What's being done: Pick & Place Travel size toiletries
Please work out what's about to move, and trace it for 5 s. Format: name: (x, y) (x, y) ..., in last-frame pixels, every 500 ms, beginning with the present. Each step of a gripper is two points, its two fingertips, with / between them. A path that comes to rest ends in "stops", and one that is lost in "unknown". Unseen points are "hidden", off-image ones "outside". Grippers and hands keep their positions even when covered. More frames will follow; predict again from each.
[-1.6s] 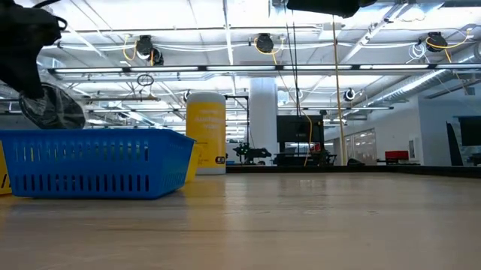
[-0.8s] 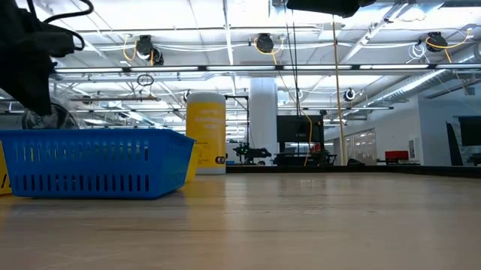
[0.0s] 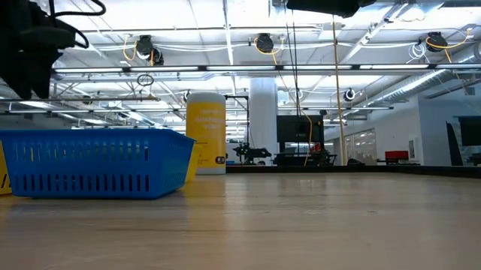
robot's left gripper: (26, 101)/(41, 101) (53, 129)/(54, 130) (53, 149)/(54, 150) (53, 149)/(54, 150) (93, 116)/(94, 116) (159, 26)/(159, 25) (171, 38)/(171, 38) (170, 37)/(170, 36) (169, 38)/(169, 36) (169, 39)/(169, 38) (165, 34)/(165, 33)
robot's right gripper: outside/(287, 3) outside/(286, 2) outside/(286, 4) outside/(286, 4) (291, 18)/(292, 27) (341, 55)/(335, 62) (369, 70)/(369, 70) (393, 74)/(393, 74) (403, 77)/(403, 78) (386, 88)/(386, 88) (393, 83)/(393, 83)

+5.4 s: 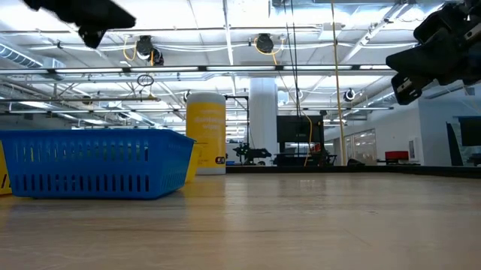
robot's left gripper: (139, 20)/(139, 20) (107, 34)/(107, 33) (84, 46)/(84, 45) (88, 55)/(87, 54) (95, 53)/(92, 52) (106, 62)/(105, 62) (107, 58)/(105, 57) stops
robot's right gripper: (393, 79)/(392, 80) (393, 78)/(392, 79) (392, 78)/(392, 78) (392, 78)/(392, 79) (392, 78)/(392, 79) (392, 78)/(392, 79) (392, 78)/(392, 79) (392, 78)/(392, 79) (392, 74)/(392, 74) (391, 77)/(390, 78) (389, 68)/(389, 68)

